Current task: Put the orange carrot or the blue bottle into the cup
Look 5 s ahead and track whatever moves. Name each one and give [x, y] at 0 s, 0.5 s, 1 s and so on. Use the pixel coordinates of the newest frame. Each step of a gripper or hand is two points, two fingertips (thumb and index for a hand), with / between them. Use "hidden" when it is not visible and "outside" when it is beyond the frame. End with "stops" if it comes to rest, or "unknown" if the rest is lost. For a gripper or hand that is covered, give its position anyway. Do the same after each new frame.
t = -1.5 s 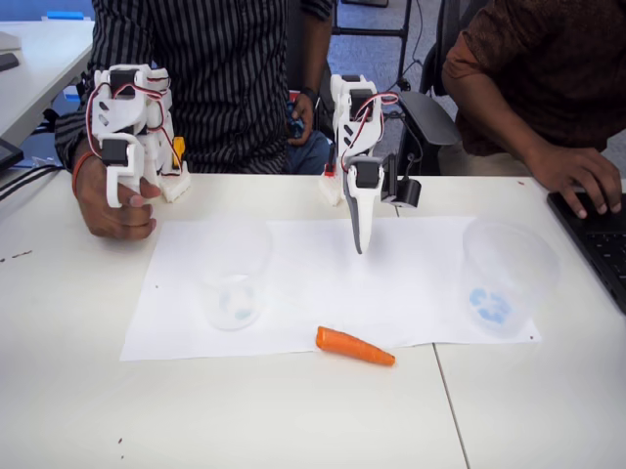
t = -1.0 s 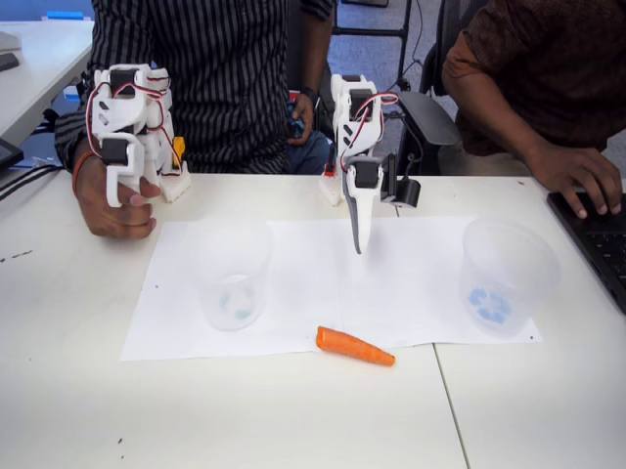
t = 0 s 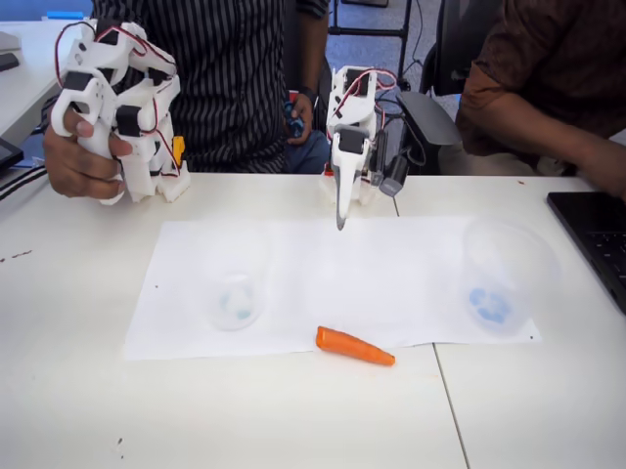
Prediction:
robot gripper: [342, 221]/[340, 230] [341, 223]/[340, 231] [341, 226]/[340, 232] [335, 269]/[336, 269] [330, 320]/[332, 314] [328, 350]/[332, 330] [327, 357]/[331, 333] [326, 362]/[331, 336] [325, 366]/[331, 337] [326, 362]/[331, 337] [327, 357]/[331, 337]
hand on the left: [129, 149]/[91, 130] [114, 149]/[59, 131] [99, 148]/[28, 132] [85, 176]/[6, 179] [80, 213]/[3, 245] [84, 237]/[8, 285] [83, 247]/[8, 296] [82, 254]/[12, 303] [83, 255]/[17, 303] [84, 256]/[27, 300] [84, 257]/[38, 298]
hand on the right: [622, 176]/[624, 198] [623, 179]/[618, 204] [623, 182]/[611, 209] [623, 185]/[617, 213] [623, 187]/[618, 214] [622, 178]/[624, 203] [619, 178]/[622, 206] [606, 188]/[611, 231] [604, 198]/[611, 246] [597, 197]/[599, 232] [589, 193]/[583, 211]

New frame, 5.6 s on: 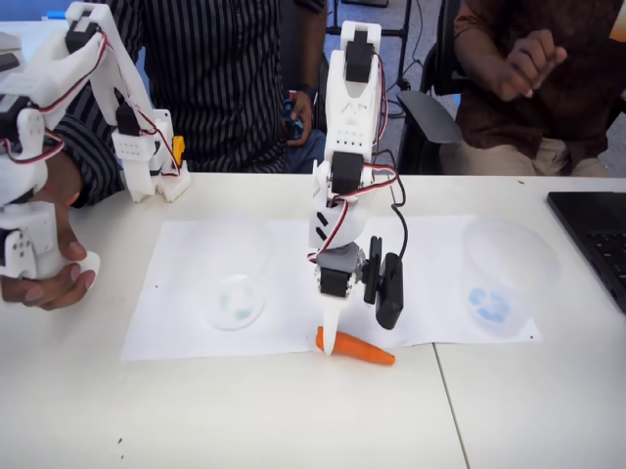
orange carrot: [352, 346] [352, 343] [353, 336] [356, 304] [349, 236] [305, 194] [248, 185] [236, 204] [235, 208] [231, 235] [226, 267]
robot gripper: [328, 355]/[331, 337] [328, 352]/[331, 335] [328, 345]/[331, 328] [331, 312]/[334, 296] [321, 239]/[326, 227] [275, 189]/[287, 182] [221, 173]/[238, 170] [207, 191]/[226, 188] [207, 195]/[226, 191] [209, 189]/[230, 190] [212, 180]/[234, 187]
hand on the left: [83, 255]/[41, 294] [81, 256]/[45, 288] [77, 223]/[39, 249] [74, 155]/[32, 163] [55, 89]/[27, 91] outside outside outside outside outside outside
hand on the right: [562, 55]/[551, 54] [519, 5]/[513, 3] [518, 88]/[506, 87] [447, 144]/[437, 141] [443, 126]/[435, 124] [439, 109]/[430, 108] [435, 93]/[424, 97] [416, 91]/[404, 91] [412, 86]/[402, 85] [418, 89]/[408, 90] [426, 93]/[415, 95]

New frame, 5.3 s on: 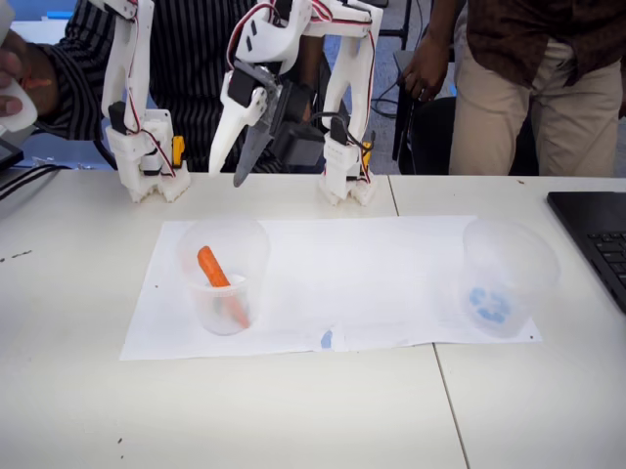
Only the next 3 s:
robot gripper: [213, 175]/[237, 186] [301, 178]/[308, 183] [340, 203]/[341, 207] [351, 227]/[351, 230] [354, 242]/[353, 244] [354, 247]/[354, 250] [354, 250]/[354, 253]
hand on the left: [19, 70]/[8, 81] [80, 85]/[52, 80] [119, 123]/[88, 113] [140, 153]/[116, 146] [150, 172]/[130, 170] [154, 186]/[134, 189] [156, 194]/[137, 200]
middle hand: outside [292, 114]/[289, 141] [291, 114]/[289, 141] [291, 114]/[289, 141] [272, 99]/[266, 124] [222, 60]/[208, 83] [193, 37]/[174, 58]
hand on the right: [430, 96]/[420, 99] outside outside outside outside outside [528, 153]/[494, 191]

